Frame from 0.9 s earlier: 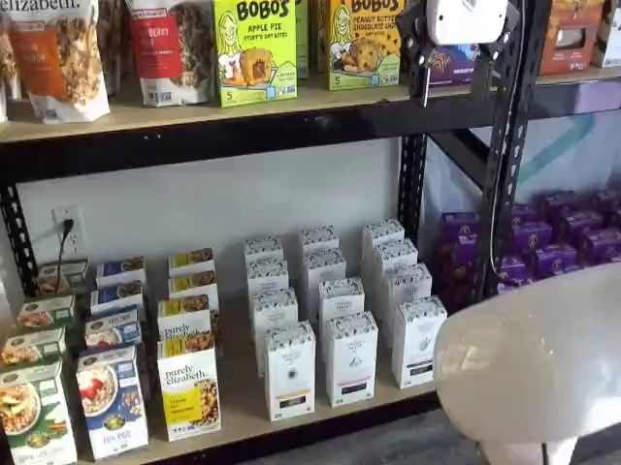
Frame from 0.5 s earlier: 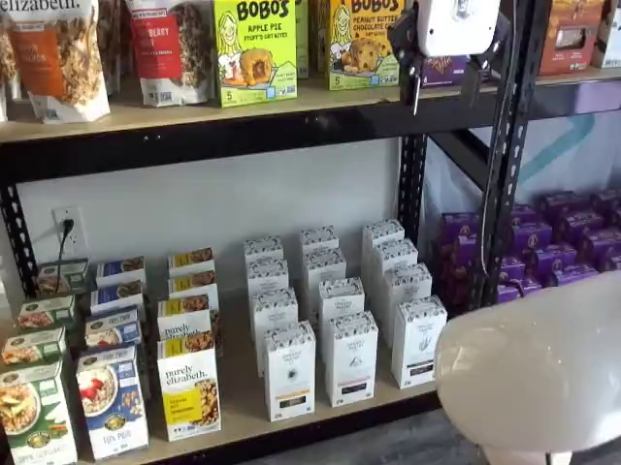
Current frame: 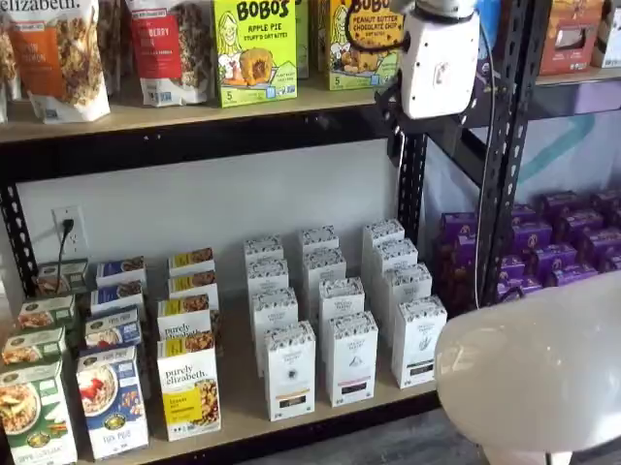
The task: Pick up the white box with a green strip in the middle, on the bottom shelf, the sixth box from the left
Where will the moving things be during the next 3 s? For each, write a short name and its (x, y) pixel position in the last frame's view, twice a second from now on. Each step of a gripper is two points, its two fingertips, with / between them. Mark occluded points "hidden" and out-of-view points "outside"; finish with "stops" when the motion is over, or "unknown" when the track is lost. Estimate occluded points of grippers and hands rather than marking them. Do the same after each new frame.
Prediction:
white robot gripper with black fingers: (398, 168)/(450, 161) (390, 213)/(438, 204) (383, 248)/(427, 239) (376, 283)/(417, 274) (375, 300)/(415, 291) (376, 314)/(415, 305) (382, 316)/(419, 307)

